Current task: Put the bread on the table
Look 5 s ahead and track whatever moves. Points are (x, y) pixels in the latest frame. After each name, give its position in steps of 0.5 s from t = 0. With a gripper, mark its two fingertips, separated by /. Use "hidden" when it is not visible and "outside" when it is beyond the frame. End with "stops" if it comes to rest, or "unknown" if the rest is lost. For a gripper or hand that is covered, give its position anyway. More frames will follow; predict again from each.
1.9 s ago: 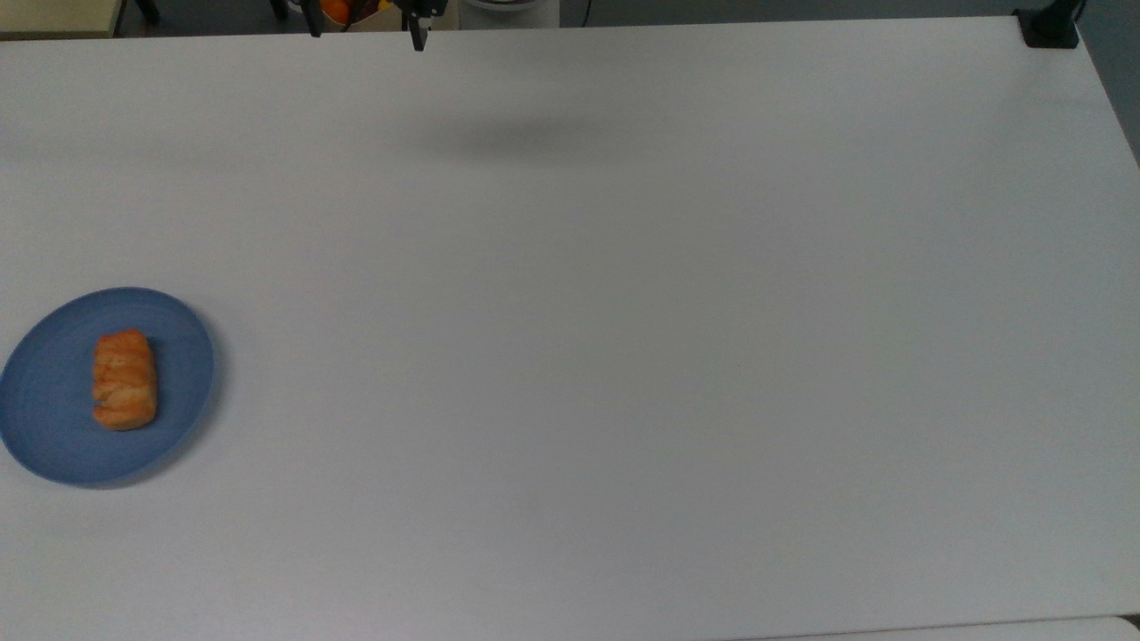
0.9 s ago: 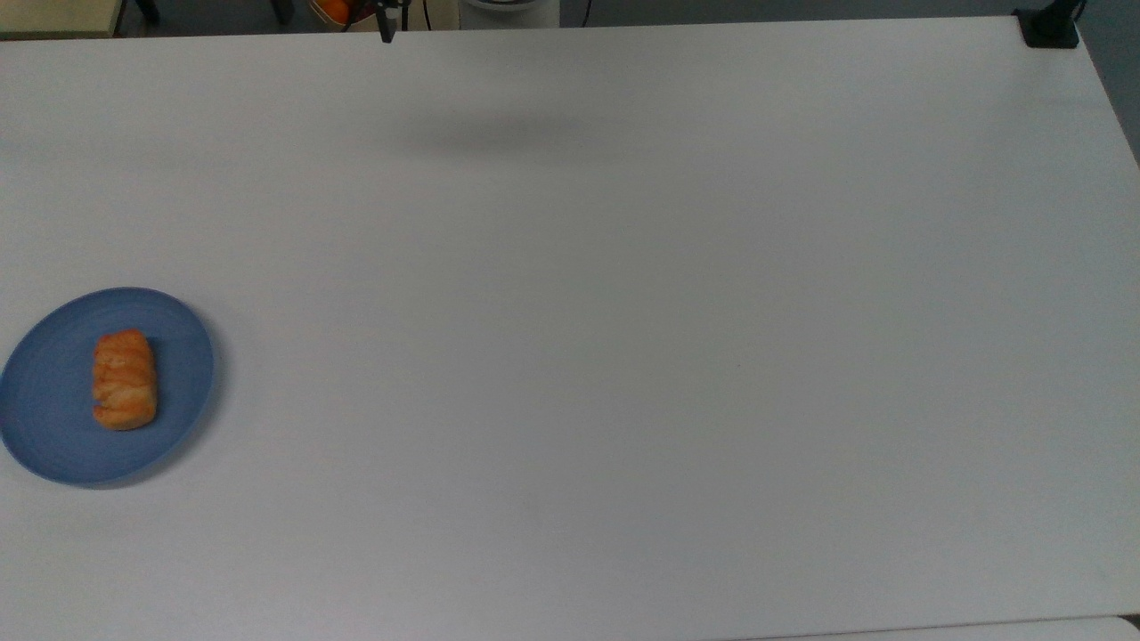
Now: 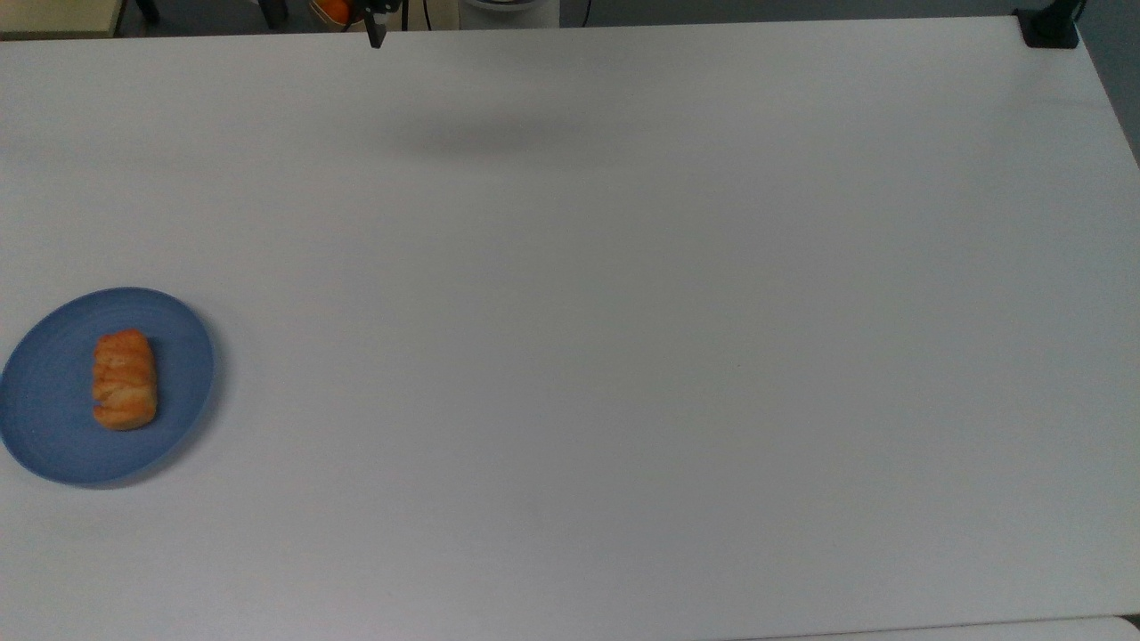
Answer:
golden bread roll: (125, 379) (125, 379) (125, 379) (125, 379) (125, 379) (125, 379) (125, 379) (121, 383) (109, 388) (80, 368) (127, 326)
gripper: (279, 26)/(372, 43) (283, 58)/(376, 72) (130, 158)/(223, 177) (29, 244)/(116, 268) (55, 331)/(138, 354) (83, 357)/(168, 374) (82, 370)/(166, 385) (93, 385)/(154, 396) (111, 394)/(127, 397) (59, 380)/(74, 383) (99, 342)/(115, 344)

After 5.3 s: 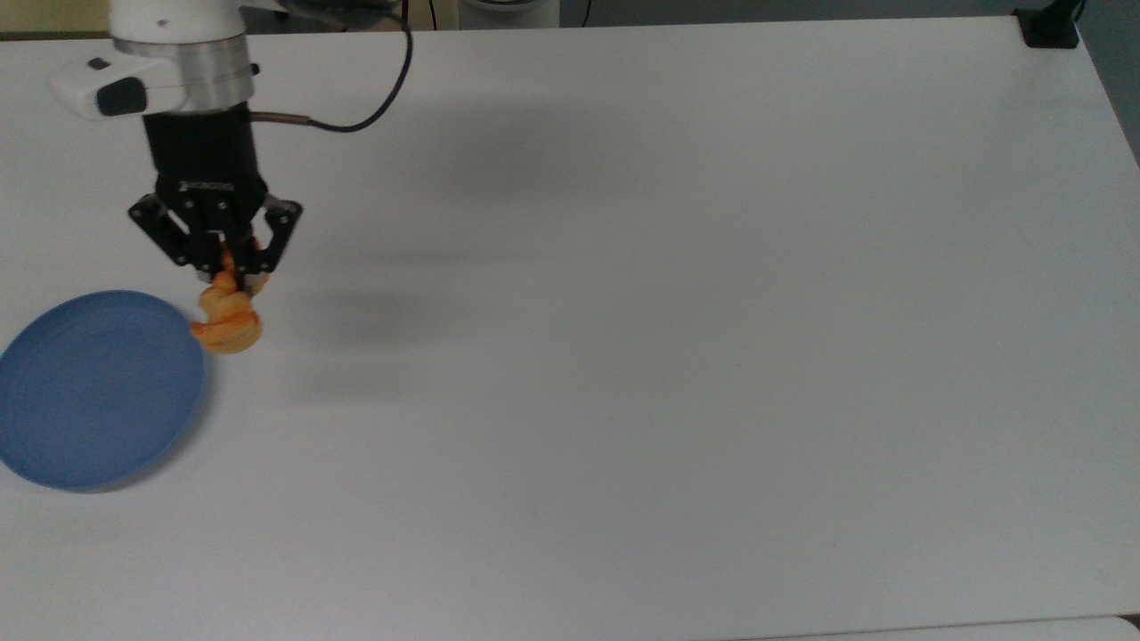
golden bread roll: (230, 297) (454, 207) (666, 123) (792, 90) (841, 104) (847, 131) (843, 141) (831, 140) stops
gripper: (223, 308)/(238, 309) (439, 206)/(452, 207) (668, 124)/(680, 124) (814, 72)/(825, 72) (838, 113)/(848, 113) (849, 142)/(859, 143) (843, 148)/(863, 149) (820, 139)/(889, 143) stops

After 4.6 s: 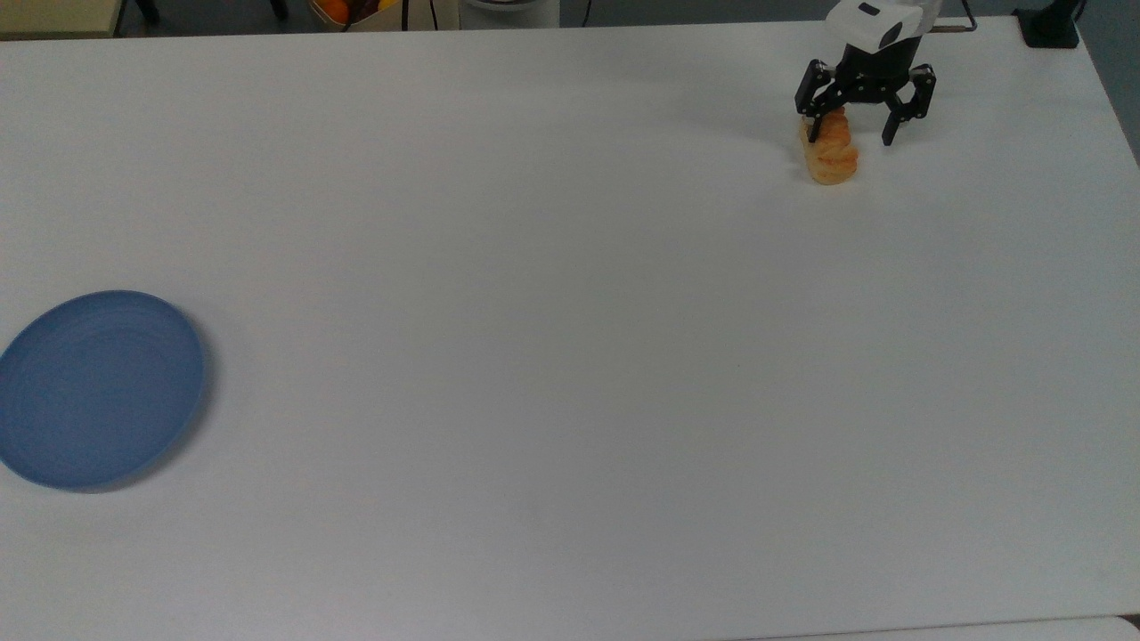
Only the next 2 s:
gripper: (821, 140)/(890, 142) (814, 139)/(889, 146) (787, 86)/(869, 94) (638, 85)/(731, 91) (451, 77)/(548, 86)

